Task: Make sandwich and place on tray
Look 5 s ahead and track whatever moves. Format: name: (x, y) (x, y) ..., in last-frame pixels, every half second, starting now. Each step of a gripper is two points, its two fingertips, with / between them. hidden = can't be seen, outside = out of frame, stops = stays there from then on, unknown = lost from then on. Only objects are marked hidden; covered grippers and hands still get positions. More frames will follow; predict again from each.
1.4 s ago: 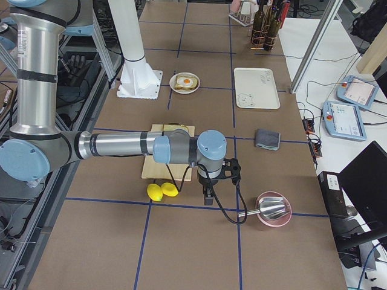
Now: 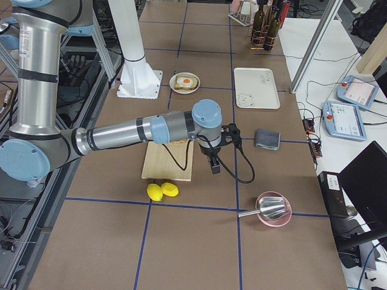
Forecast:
plain bread slice: (176, 136) (176, 136) (176, 136) (176, 136) (176, 136) (176, 136) (176, 136) (176, 134) (176, 132) (177, 123) (183, 101)
robot's right gripper: (209, 151)/(215, 170) (203, 138)/(206, 156) (195, 129)/(195, 145) (185, 131)/(185, 144) (181, 132)/(180, 143) (178, 136)/(178, 144) (176, 139)/(176, 145) (175, 139)/(175, 144) (175, 139)/(175, 141) (177, 128)/(177, 129) (183, 105)/(183, 106)

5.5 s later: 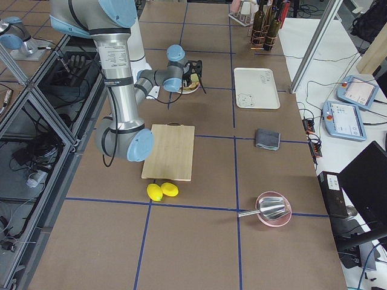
robot's left gripper: outside outside outside outside outside outside outside outside outside (226, 8)/(222, 11) (220, 24)/(218, 27)
robot's right gripper: (190, 83)/(190, 84) (190, 76)/(190, 77) (188, 80)/(188, 81) (187, 81)/(187, 82) (189, 77)/(188, 84) (198, 78)/(198, 89) (213, 90)/(216, 102) (221, 119)/(228, 133) (209, 158)/(218, 175) (193, 183)/(197, 204) (191, 184)/(195, 205)

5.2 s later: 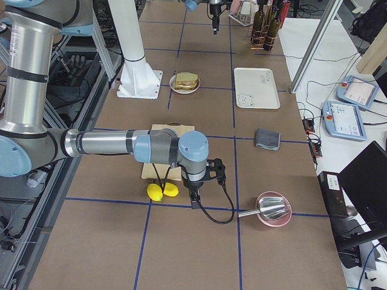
plain bread slice: (187, 79) (187, 79) (187, 79) (187, 79) (187, 79) (188, 78) (190, 77) (192, 75) (204, 73) (228, 73) (244, 74)
round white plate: (184, 83) (184, 83) (184, 83) (184, 83) (184, 83) (185, 82) (188, 81) (191, 79) (203, 78) (226, 78) (243, 79)
bread slice with fried egg: (186, 83) (186, 83) (186, 83) (186, 83) (186, 83) (187, 83) (189, 81) (192, 80) (204, 79) (228, 78) (244, 79)
robot's left gripper: (217, 32)/(215, 35) (209, 46)/(208, 49) (200, 61)/(199, 64) (191, 68)/(190, 70) (189, 73)/(188, 74) (188, 74)/(187, 76) (185, 76)/(185, 77) (186, 74)/(186, 74) (202, 67)/(202, 67) (223, 67)/(223, 67) (242, 71)/(242, 71)

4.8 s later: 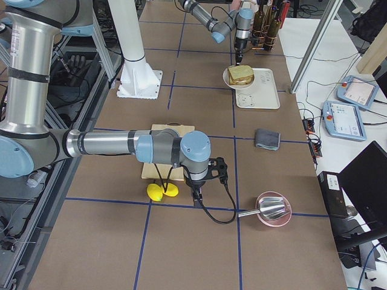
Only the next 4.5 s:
plain bread slice: (241, 72) (249, 76) (255, 79) stops
round white plate: (239, 77) (247, 81) (253, 84) stops
bread slice with fried egg: (241, 78) (249, 81) (255, 84) stops
robot's left gripper: (235, 69)/(235, 69) (247, 73)/(247, 74) (250, 75)/(251, 76) (252, 71)/(254, 75) (251, 57)/(252, 61) (244, 36)/(242, 40) (238, 5)/(235, 11) outside outside outside
robot's right gripper: (193, 181)/(197, 203) (194, 181)/(197, 203) (193, 182)/(196, 203) (193, 182)/(196, 203) (193, 182)/(196, 203) (193, 183)/(196, 204) (197, 181)/(199, 202) (200, 179)/(202, 200) stops

